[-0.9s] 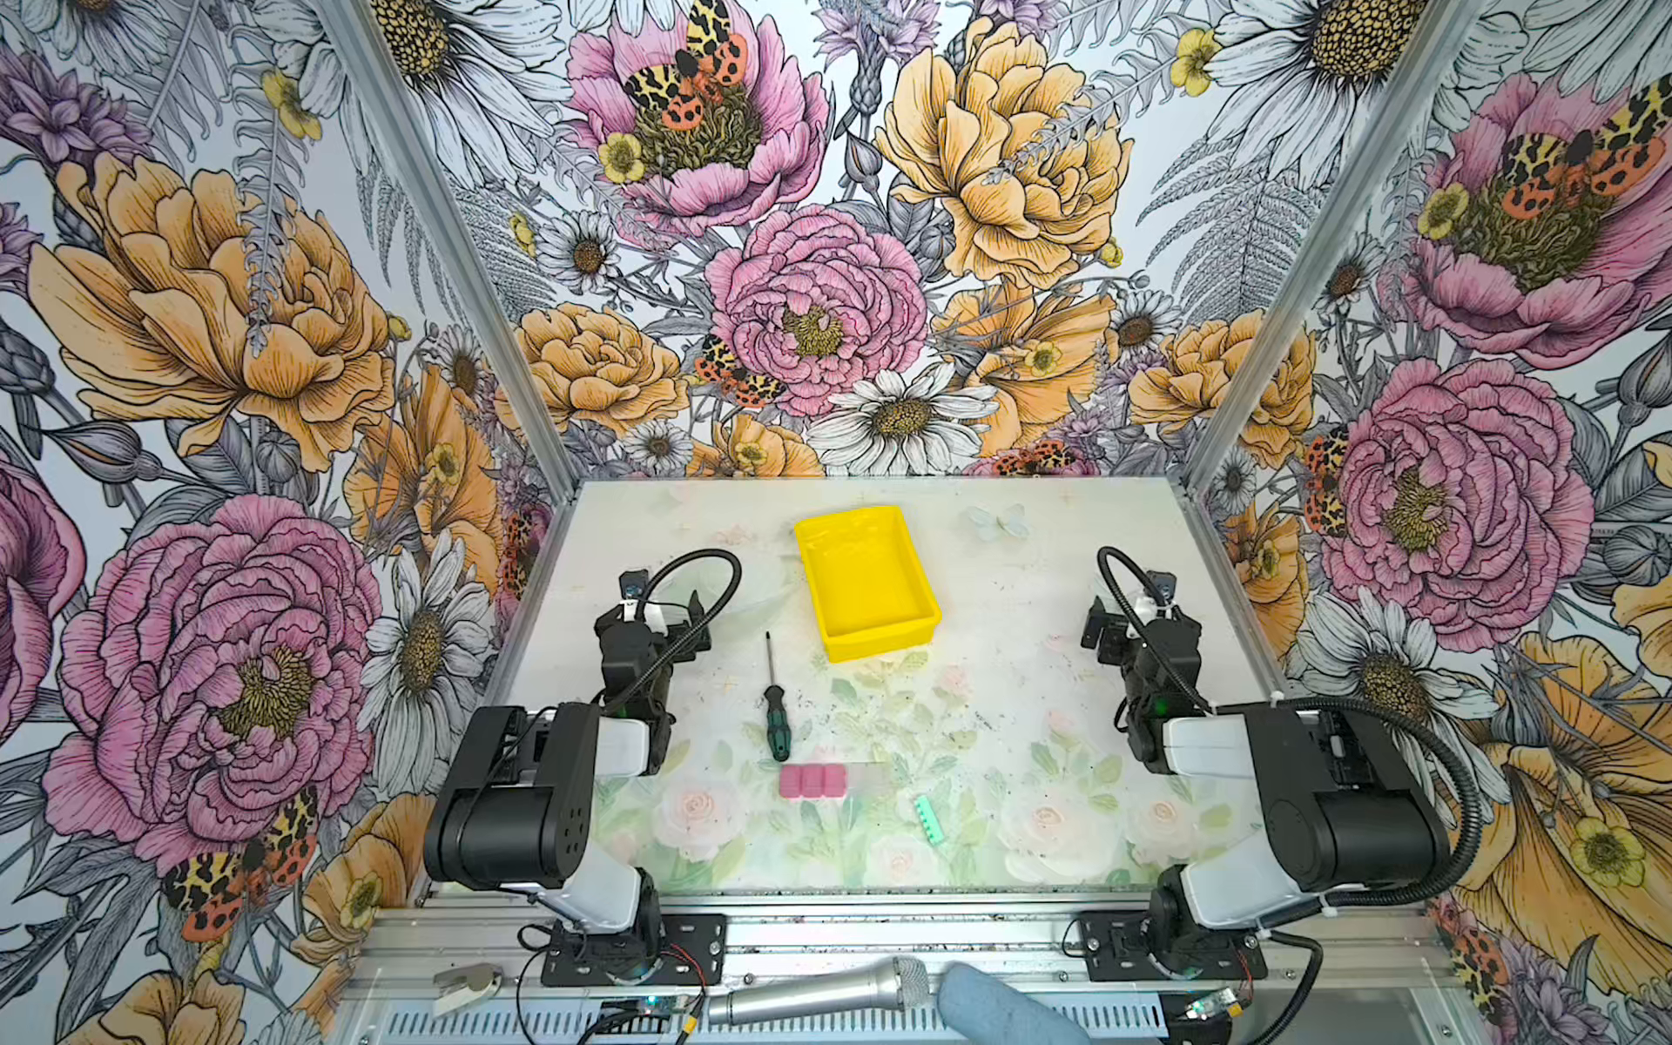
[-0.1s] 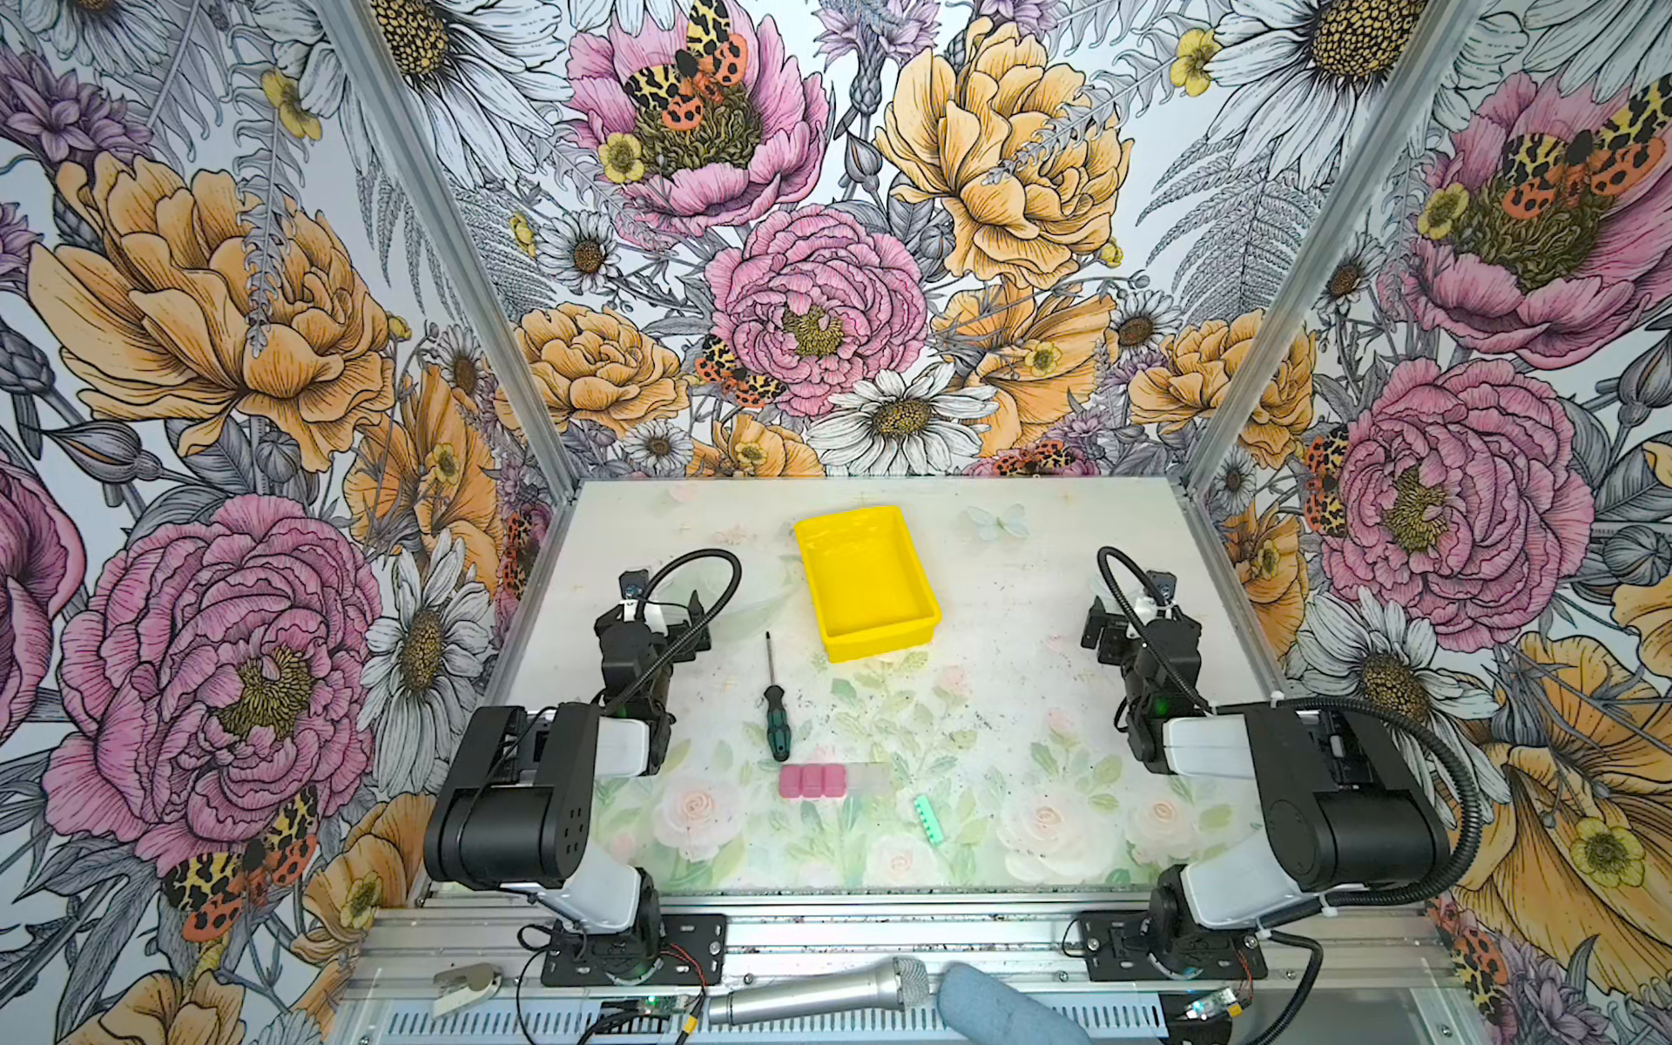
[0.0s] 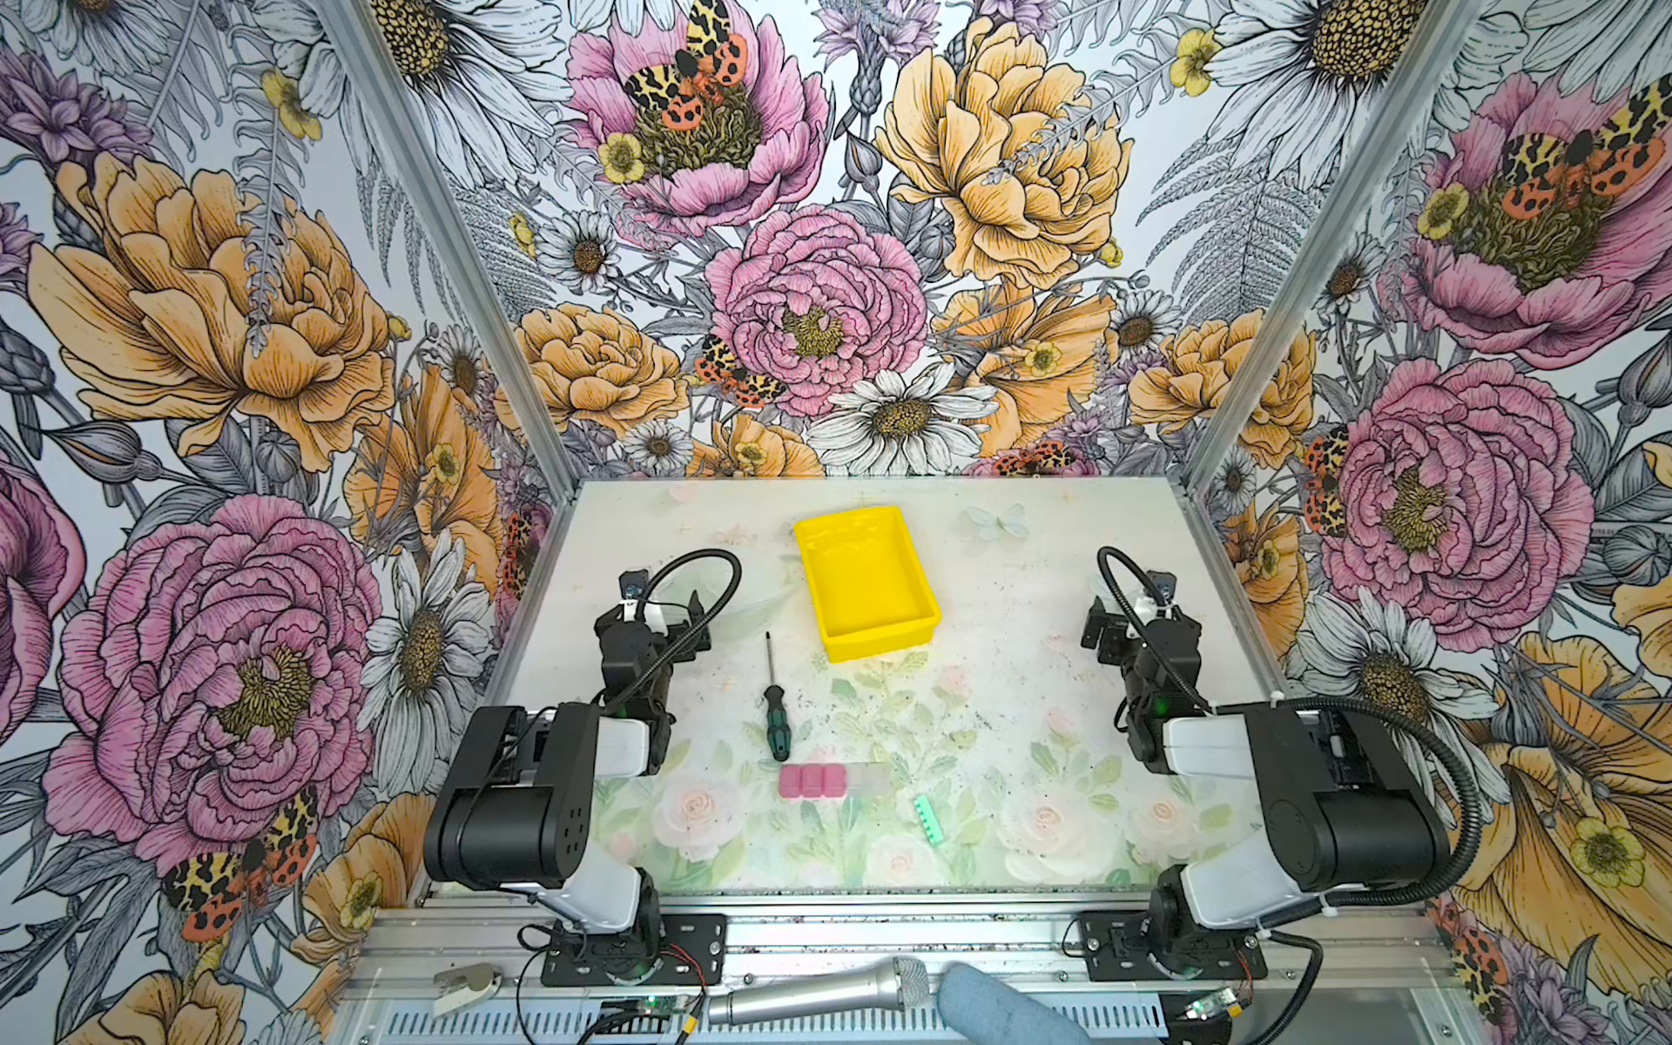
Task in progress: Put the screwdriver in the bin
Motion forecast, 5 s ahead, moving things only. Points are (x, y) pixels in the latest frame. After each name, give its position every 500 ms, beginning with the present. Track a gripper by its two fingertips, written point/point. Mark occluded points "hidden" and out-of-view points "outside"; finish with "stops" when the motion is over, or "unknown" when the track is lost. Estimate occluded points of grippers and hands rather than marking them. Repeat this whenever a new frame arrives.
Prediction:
left gripper: (627, 617)/(703, 617) (627, 617)/(703, 617) (611, 609)/(690, 609) (604, 591)/(681, 590) (616, 599)/(695, 607) (664, 630)/(739, 636) (710, 671)/(783, 668) (731, 704)/(803, 699) (742, 720)/(804, 715) (753, 727)/(798, 722) (757, 729)/(791, 726)
right gripper: (1089, 624)/(1163, 624) (1089, 624)/(1163, 624) (1103, 614)/(1176, 617) (1118, 593)/(1190, 602) (1095, 582)/(1165, 594) (1040, 587)/(1107, 591) (970, 633)/(1032, 620) (926, 668)/(986, 646) (909, 675)/(970, 649) stops

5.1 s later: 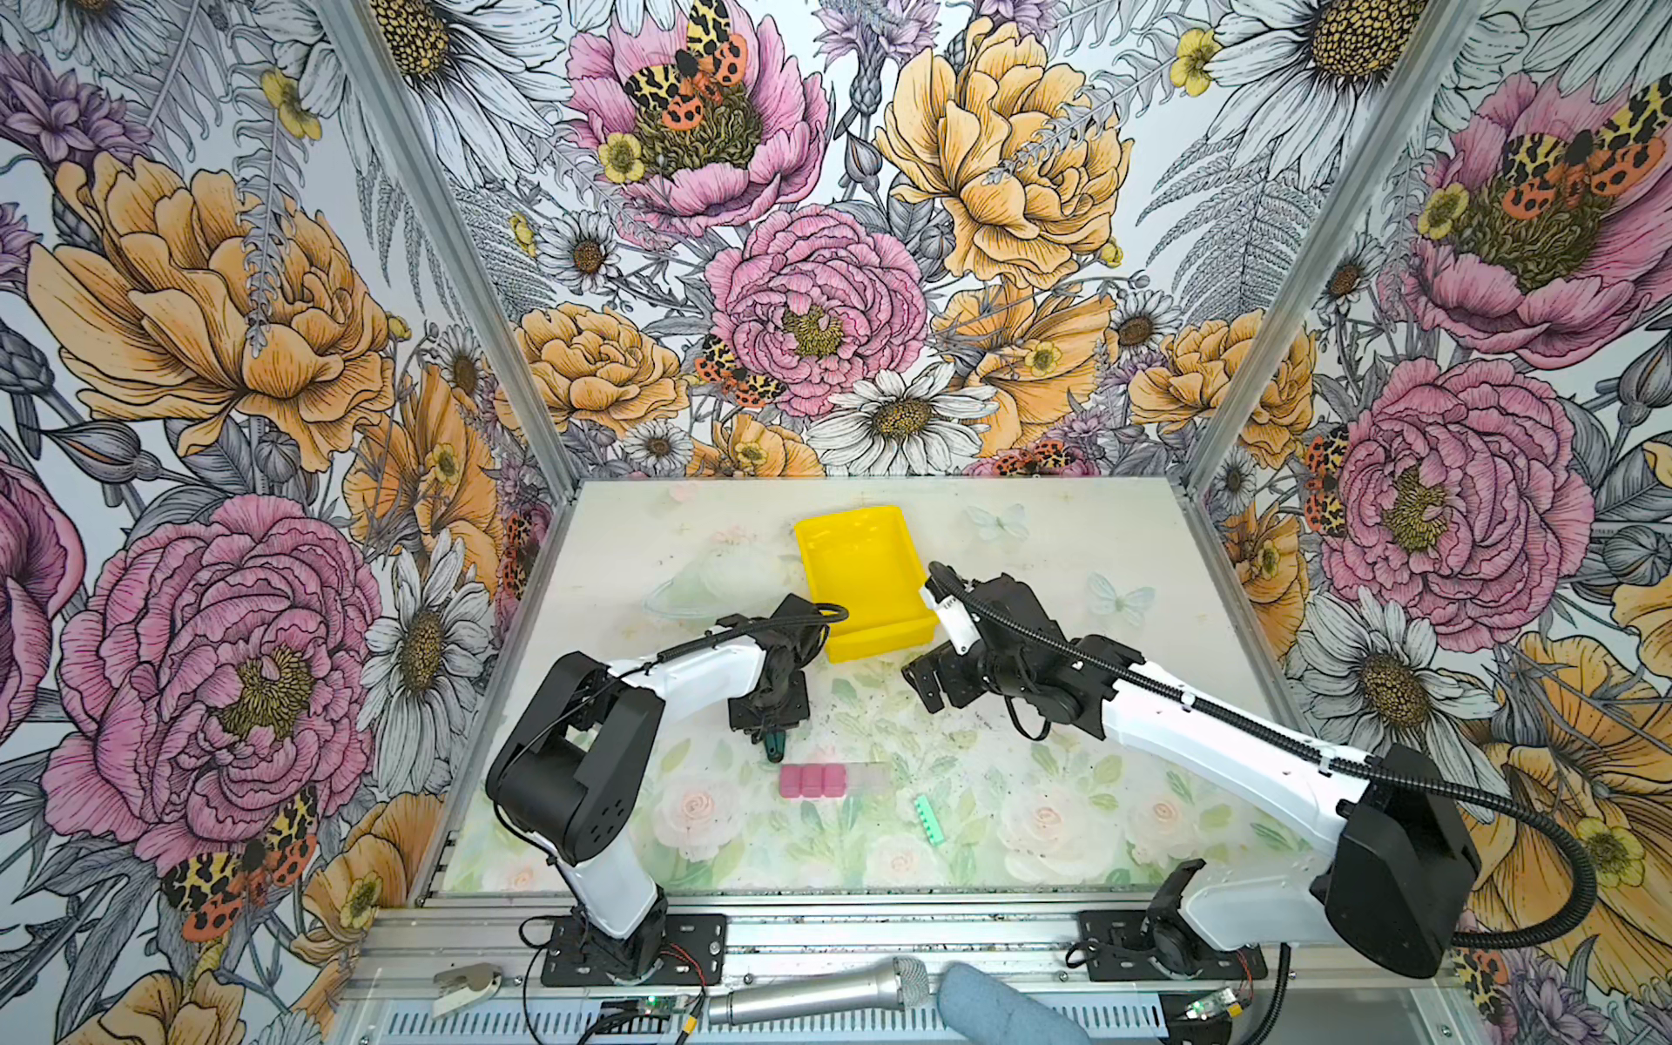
green-handled screwdriver: (773, 700) (758, 695) (734, 674) (738, 639) (747, 604) (776, 578) (813, 570) (838, 573) (848, 580) stops
left gripper: (758, 729)/(789, 726) (745, 721)/(776, 718) (718, 700)/(752, 698) (724, 663)/(758, 658) (736, 628)/(768, 622) (765, 601)/(797, 596) (803, 591)/(833, 586) (828, 594)/(856, 589) (837, 599)/(866, 594) (832, 596)/(879, 588) (805, 585)/(867, 578)
right gripper: (912, 679)/(972, 653) (912, 674)/(972, 651) (909, 661)/(969, 640) (913, 640)/(975, 625) (922, 620)/(987, 610) (936, 598)/(1002, 593) (942, 583)/(1007, 581) (947, 574)/(1012, 574) (954, 571)/(1019, 571) (966, 573)/(1031, 574) (1014, 581)/(1078, 587)

